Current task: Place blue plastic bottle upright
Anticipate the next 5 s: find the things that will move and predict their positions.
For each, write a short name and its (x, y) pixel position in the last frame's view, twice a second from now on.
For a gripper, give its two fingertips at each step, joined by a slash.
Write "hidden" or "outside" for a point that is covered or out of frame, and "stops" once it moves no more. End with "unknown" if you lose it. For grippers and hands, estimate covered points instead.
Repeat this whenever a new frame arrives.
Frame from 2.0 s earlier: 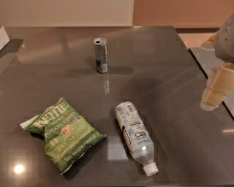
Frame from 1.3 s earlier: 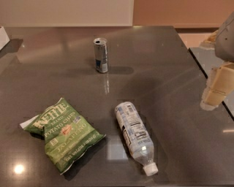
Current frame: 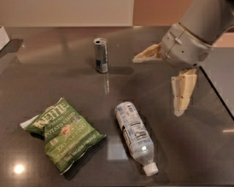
clear plastic bottle with blue label: (136, 136) (136, 136) (136, 136) (136, 136) (136, 136) (136, 136) (136, 136) (143, 131) (137, 115) (134, 95) (136, 80)
robot gripper with beige fingers: (133, 61)/(178, 115) (110, 76)/(169, 122) (97, 98)/(167, 130) (105, 116)/(176, 131) (113, 131)/(182, 126) (117, 140)/(180, 127) (122, 147)/(173, 133) (131, 144)/(161, 135) (125, 125)/(153, 122) (121, 102)/(146, 106) (123, 82)/(141, 92)

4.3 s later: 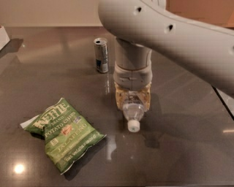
clear plastic bottle with blue label: (133, 100) (135, 85) (138, 70) (141, 62) (146, 68) (144, 67) (143, 64) (145, 66) (150, 70) (152, 75) (154, 79)
robot gripper with beige fingers: (121, 109)/(147, 110) (123, 89)/(143, 97) (125, 69)/(138, 83) (129, 56)/(136, 75) (136, 58)/(134, 77) (135, 58)/(132, 74) (136, 57)/(132, 69) (141, 59)/(137, 70) (147, 63)/(143, 74) (150, 68)/(145, 79) (152, 72)/(148, 84)

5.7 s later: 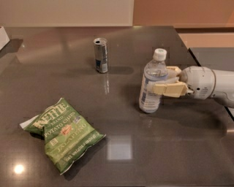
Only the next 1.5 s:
robot gripper with beige fingers: (152, 76)/(148, 88) (152, 77)/(148, 89) (152, 74)/(148, 92) (152, 70)/(149, 95)

